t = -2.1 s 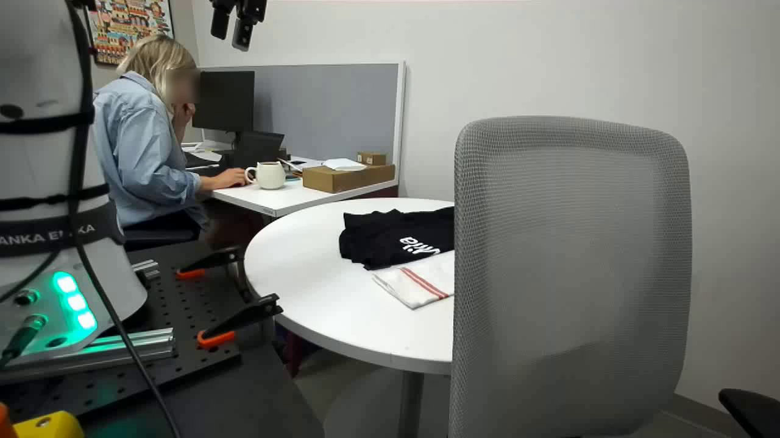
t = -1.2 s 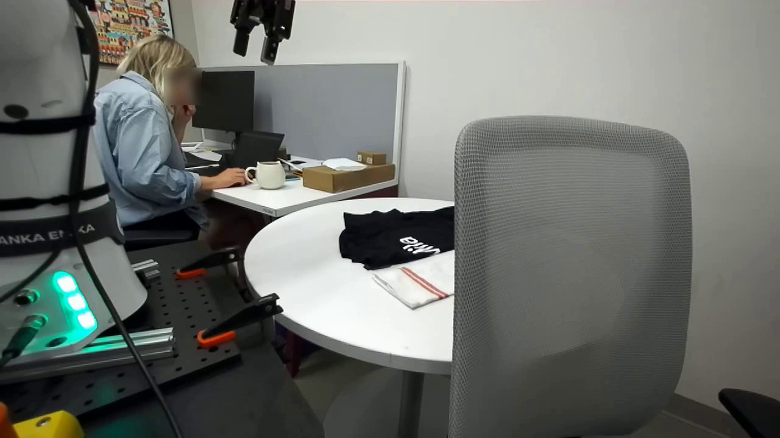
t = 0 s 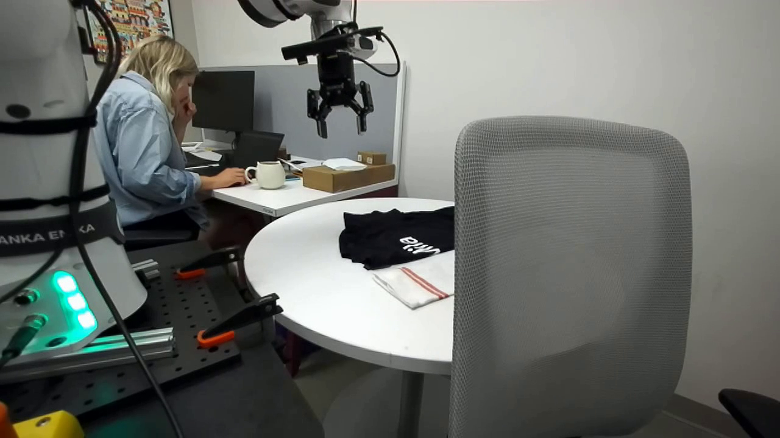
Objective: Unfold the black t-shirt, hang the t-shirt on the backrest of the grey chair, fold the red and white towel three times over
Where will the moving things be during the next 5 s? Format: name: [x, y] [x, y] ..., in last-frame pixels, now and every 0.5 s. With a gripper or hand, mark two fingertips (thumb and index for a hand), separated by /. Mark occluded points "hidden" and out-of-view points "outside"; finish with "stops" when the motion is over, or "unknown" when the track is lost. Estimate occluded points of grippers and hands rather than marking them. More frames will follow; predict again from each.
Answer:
gripper: [361, 135]/[326, 139] [372, 160]/[338, 165] [365, 179]/[332, 183] [366, 198]/[334, 204] [364, 212]/[335, 217] [360, 223]/[342, 226] [352, 229]/[347, 230] [350, 220]/[349, 220] [358, 206]/[349, 208] [355, 208]/[349, 210] [355, 208]/[336, 212]

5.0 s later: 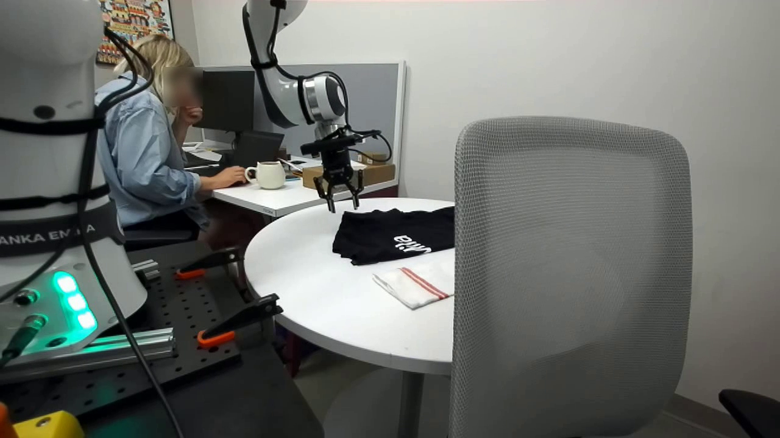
black t-shirt: [406, 235] [406, 235] [406, 235] [406, 235] [406, 234] [407, 230] [409, 224] [429, 220] [429, 253] stops
human hand on the left: [188, 109]/[196, 106] [183, 103]/[189, 99] [177, 103]/[183, 98] stops
gripper: [355, 208]/[336, 212] [354, 210]/[328, 214] [349, 214]/[329, 216] [352, 218]/[337, 220] [348, 216]/[347, 216] [361, 193]/[360, 193] [397, 169]/[396, 169] [454, 170]/[454, 170] [474, 192]/[465, 185] [453, 186]/[434, 174] [399, 191]/[389, 178]

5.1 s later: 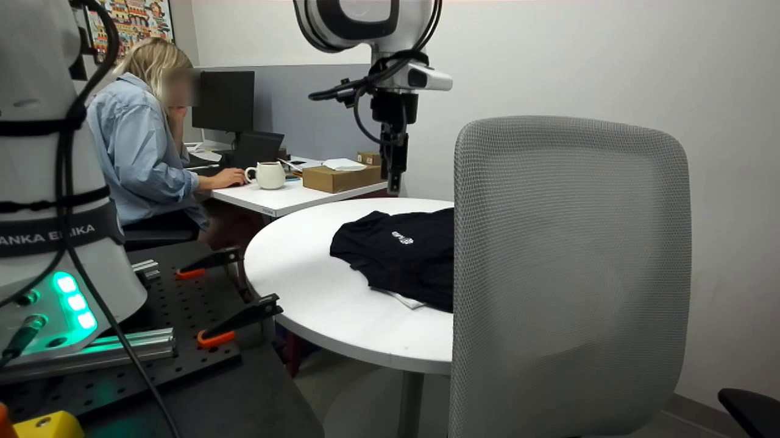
black t-shirt: [429, 253] [429, 253] [429, 253] [429, 253] [429, 253] [431, 252] [434, 249] [439, 236] [410, 178] [395, 137] [399, 128]
gripper: [395, 194]/[387, 180] [356, 211]/[364, 193] [350, 231]/[365, 212] [362, 273]/[375, 254] [373, 278]/[381, 264] [378, 269]/[380, 266] [386, 248]/[386, 248] [403, 183]/[403, 183] [400, 92]/[400, 92] outside outside

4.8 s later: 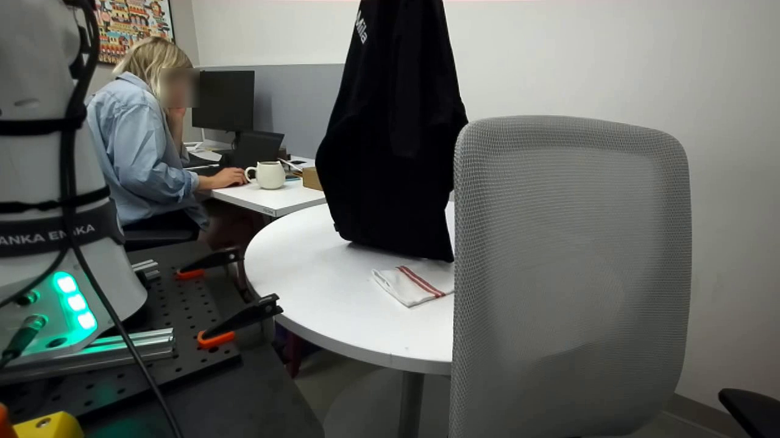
black t-shirt: [394, 129] [407, 127] [452, 133] [506, 138] [540, 149] [511, 210] stops
human hand on the left: [174, 107]/[182, 102] [174, 105]/[182, 100] [174, 107]/[182, 102] [174, 108]/[182, 103] [174, 108]/[182, 103] [174, 108]/[182, 103] [174, 105]/[182, 100] [174, 107]/[182, 102] [174, 107]/[182, 102] [174, 113]/[181, 108] [184, 135]/[195, 131]
gripper: outside outside outside outside outside outside outside outside/[452, 11] [376, 109]/[340, 103] [348, 182]/[315, 177] [373, 202]/[335, 202]

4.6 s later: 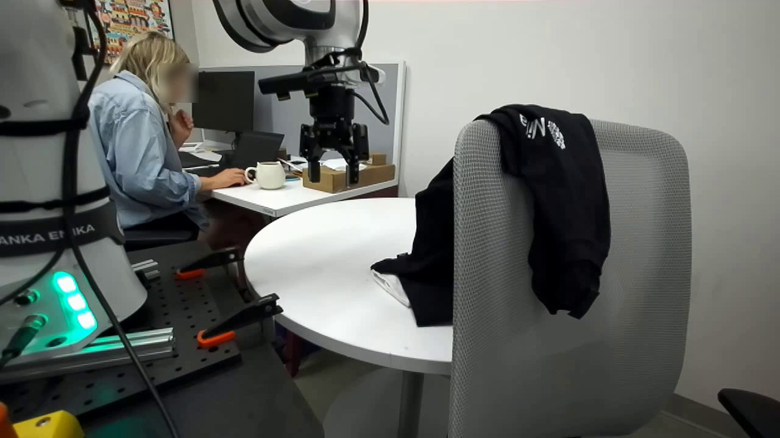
human hand on the left: [174, 114]/[180, 109] [187, 140]/[199, 136] [200, 165]/[217, 163] [201, 166]/[218, 163] [204, 168]/[222, 167] [198, 156]/[214, 154] [173, 111]/[178, 104] [176, 111]/[181, 104] [180, 104]/[185, 97] stops
gripper: [353, 186]/[318, 183] [380, 206]/[339, 207] [406, 225]/[365, 227] [396, 250]/[357, 249] [403, 264]/[365, 263] [400, 273]/[366, 271] [386, 278]/[375, 277] [385, 278]/[376, 277] [402, 278]/[372, 276] [413, 284]/[373, 281] [399, 286]/[378, 285]

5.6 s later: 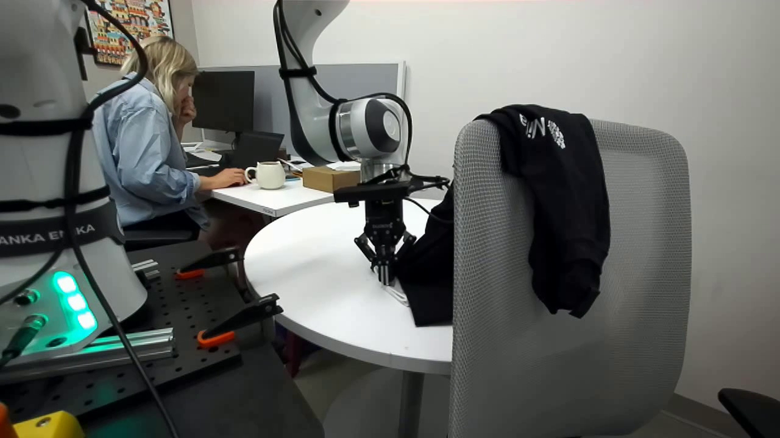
white towel with red stripes: [452, 269] [435, 264] [395, 252] [370, 241] [350, 228] [329, 214] [315, 200] [343, 188] [372, 193] [408, 186] [420, 185]
human hand on the left: [183, 102]/[189, 94] [183, 102]/[189, 94] [185, 110]/[192, 104] [198, 153]/[213, 156] [196, 145]/[209, 146] [193, 138]/[206, 136] [189, 129]/[201, 125] [182, 115]/[190, 108] [185, 119]/[192, 113] [191, 124]/[197, 117] [193, 125]/[200, 118]
gripper: [389, 283]/[388, 283] [365, 272]/[364, 272] [319, 241]/[318, 241] [300, 220]/[299, 219] [264, 193]/[263, 193] [235, 143]/[234, 143] [273, 107]/[272, 107] [334, 84]/[333, 84] [381, 85]/[380, 85] [433, 64]/[432, 64] [451, 74]/[450, 74]

